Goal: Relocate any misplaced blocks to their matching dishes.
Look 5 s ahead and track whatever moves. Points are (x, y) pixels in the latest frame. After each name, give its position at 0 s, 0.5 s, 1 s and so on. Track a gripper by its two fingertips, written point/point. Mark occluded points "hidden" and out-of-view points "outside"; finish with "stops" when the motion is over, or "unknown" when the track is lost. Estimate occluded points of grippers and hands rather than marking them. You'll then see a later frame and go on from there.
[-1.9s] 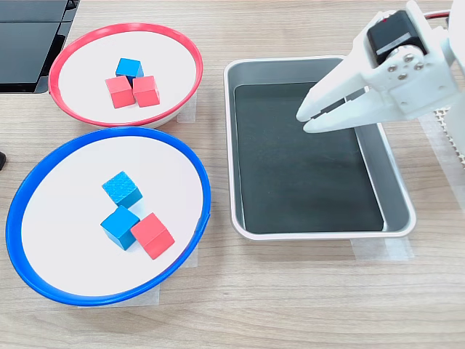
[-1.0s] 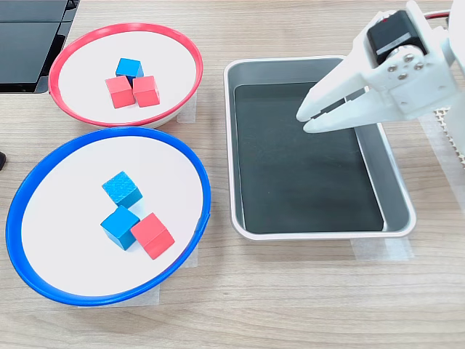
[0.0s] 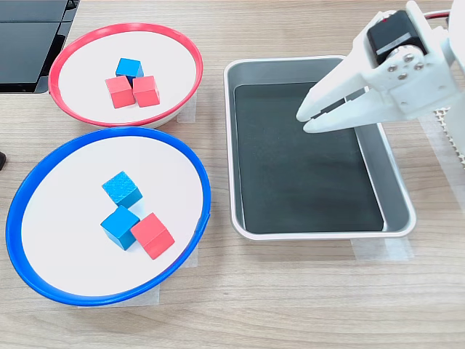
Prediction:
red cube: (153, 236) (153, 236) (153, 236) (153, 236) (153, 236) (153, 236) (153, 234) (156, 227) (147, 205) (122, 111) (127, 84)
white robot gripper: (299, 119)/(305, 129) (298, 114)/(305, 125) (278, 92)/(287, 99) (205, 81)/(223, 82) (176, 143)/(205, 131) (147, 205)/(188, 181) (126, 253)/(174, 219) (136, 246)/(174, 215) (132, 223)/(164, 195) (104, 127)/(140, 105) (112, 97)/(144, 79)

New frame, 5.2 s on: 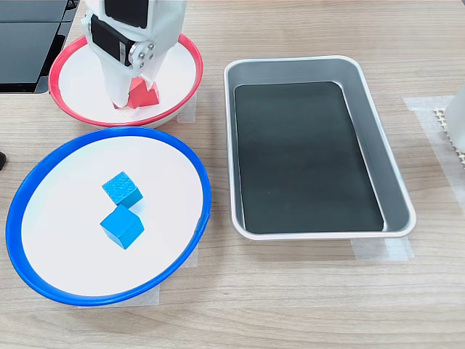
red cube: (132, 92) (126, 108) stops
smooth blue cube: hidden hidden (130, 71) (130, 71) (130, 71) (130, 71) (130, 71) (130, 71) (133, 70) (134, 59) (102, 67)
white robot gripper: (119, 105)/(149, 87) (111, 84)/(152, 72) (102, 17)/(161, 30) (120, 30)/(177, 47) (111, 49)/(168, 64) (105, 65)/(158, 79) (110, 63)/(157, 77) (109, 67)/(154, 79) (114, 70)/(152, 79) (118, 59)/(150, 69) (79, 68)/(121, 79)

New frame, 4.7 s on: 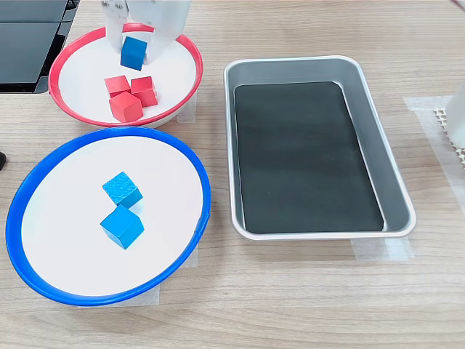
smooth blue cube: (134, 53) (94, 83) (140, 152) (160, 195) (144, 195) stops
textured blue cube: (122, 191) (122, 191) (122, 191) (118, 192) (109, 193) stops
white robot gripper: (117, 52)/(149, 63) (69, 86)/(115, 94) (119, 165)/(156, 151) (143, 204)/(176, 176) (128, 181)/(163, 149) (183, 147)/(209, 129) (256, 110)/(270, 110) (306, 97)/(312, 109) (309, 114)/(316, 125) stops

